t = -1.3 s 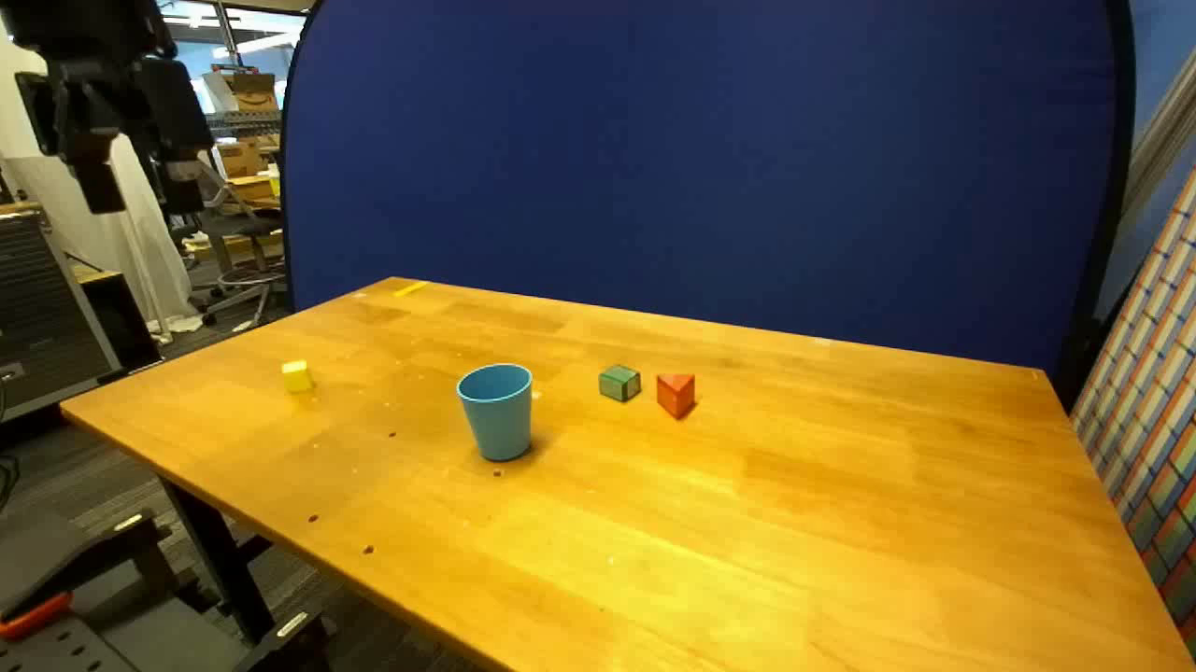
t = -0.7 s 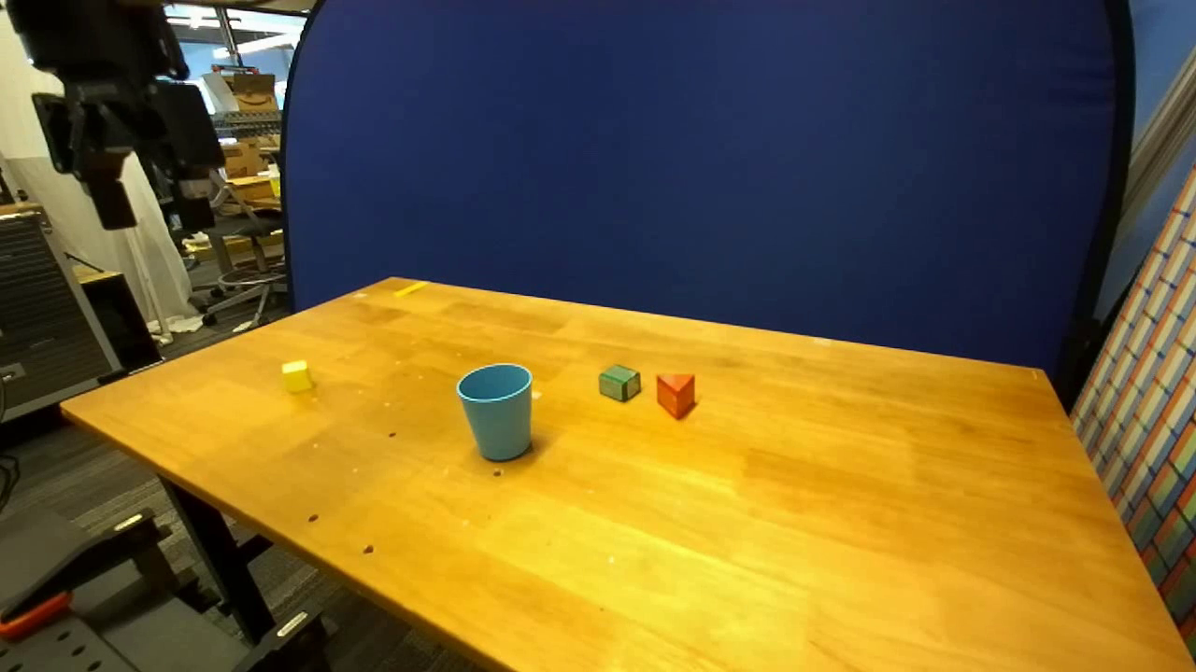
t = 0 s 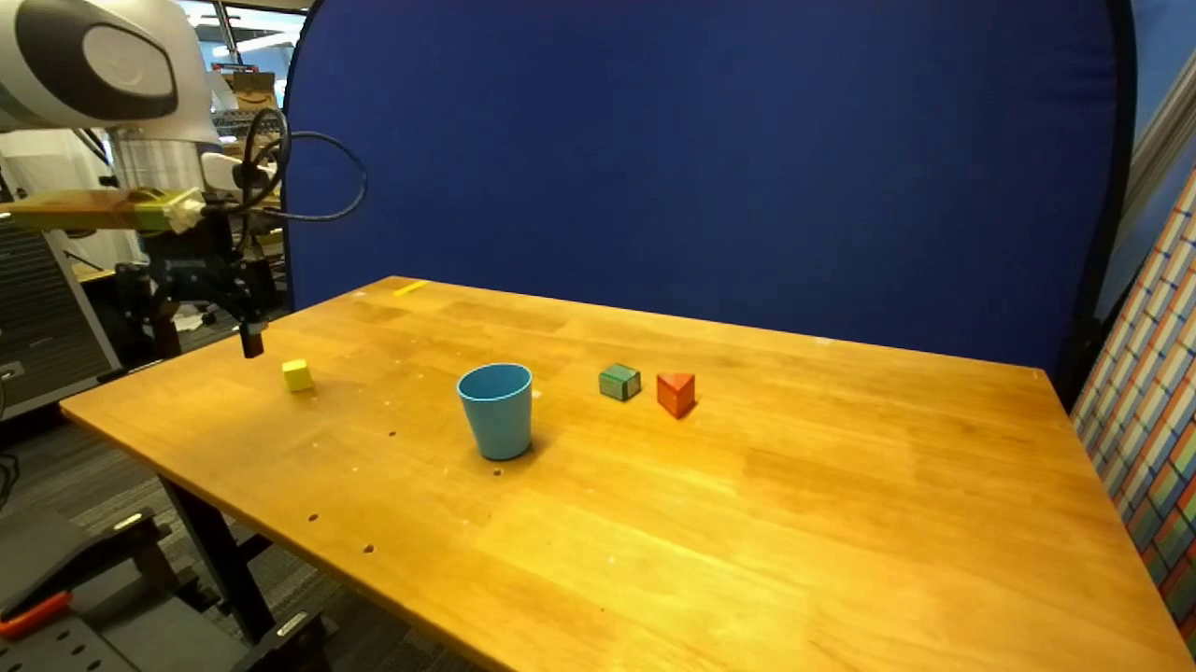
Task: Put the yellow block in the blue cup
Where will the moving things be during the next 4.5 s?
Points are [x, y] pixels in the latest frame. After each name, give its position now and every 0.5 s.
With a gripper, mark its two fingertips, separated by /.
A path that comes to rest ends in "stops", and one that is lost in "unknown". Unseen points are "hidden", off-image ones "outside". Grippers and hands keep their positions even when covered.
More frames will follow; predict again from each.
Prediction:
yellow block: [297, 375] [297, 375] [297, 375] [298, 373] [301, 365] [304, 356] [332, 328] [401, 309] [457, 333] hidden
gripper: [253, 355]/[175, 357] [315, 391]/[246, 396] [344, 390]/[281, 396] [347, 377]/[286, 382] [333, 378]/[290, 382] [312, 385]/[288, 387] [352, 326]/[330, 329] [432, 309]/[411, 314] [490, 339]/[469, 343] [514, 352]/[479, 357]

